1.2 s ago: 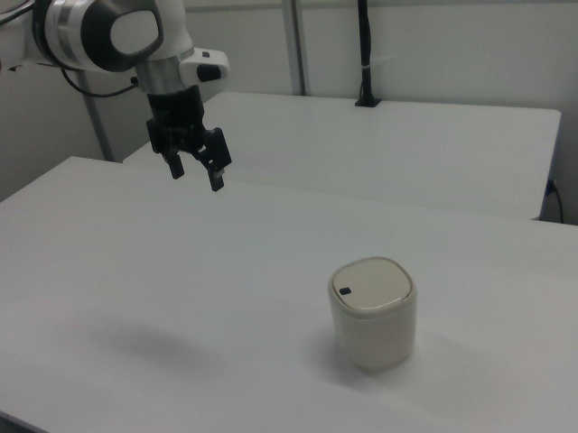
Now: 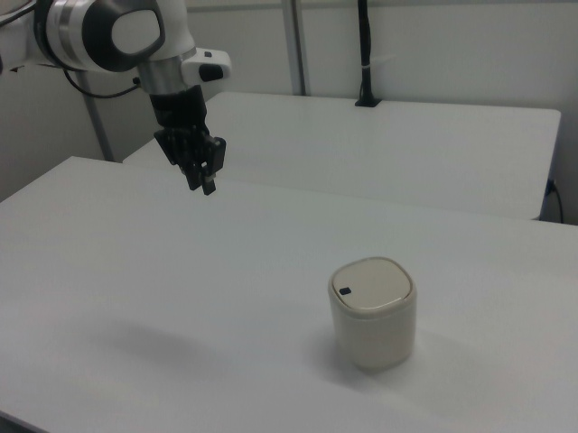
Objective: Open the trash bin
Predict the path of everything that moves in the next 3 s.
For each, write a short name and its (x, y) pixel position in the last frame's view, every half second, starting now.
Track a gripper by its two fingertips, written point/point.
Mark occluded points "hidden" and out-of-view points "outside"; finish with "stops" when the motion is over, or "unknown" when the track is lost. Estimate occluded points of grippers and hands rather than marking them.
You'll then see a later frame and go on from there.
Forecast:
cream trash bin lid: (373, 283) (373, 283) (373, 283) (377, 277) (385, 265) (393, 253) (394, 253)
black robot gripper: (196, 189)/(208, 193) (264, 222)/(273, 225) (332, 255)/(338, 258) (342, 258)/(347, 261) (307, 238)/(314, 243) (273, 218)/(282, 225) (184, 180)/(224, 192)

